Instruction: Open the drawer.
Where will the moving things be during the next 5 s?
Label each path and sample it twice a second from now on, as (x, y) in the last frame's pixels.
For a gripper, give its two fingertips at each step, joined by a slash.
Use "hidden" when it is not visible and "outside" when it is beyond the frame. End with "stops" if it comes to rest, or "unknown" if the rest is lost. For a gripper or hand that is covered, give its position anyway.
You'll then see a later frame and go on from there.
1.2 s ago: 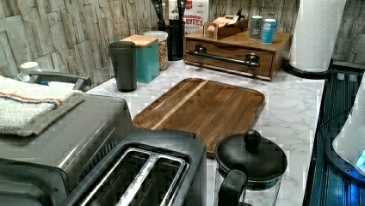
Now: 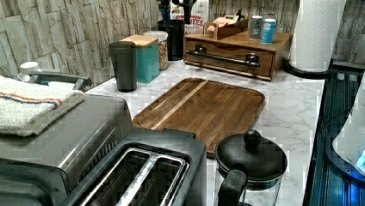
black robot gripper: (167, 26)/(188, 24) (186, 33)/(204, 31) (206, 40)/(220, 38) (204, 46)/(218, 41) (202, 51)/(217, 44) (203, 55)/(217, 47) (210, 62)/(223, 53) (211, 68)/(224, 59) (212, 73)/(225, 64) (213, 77)/(225, 67) (211, 79)/(223, 69)

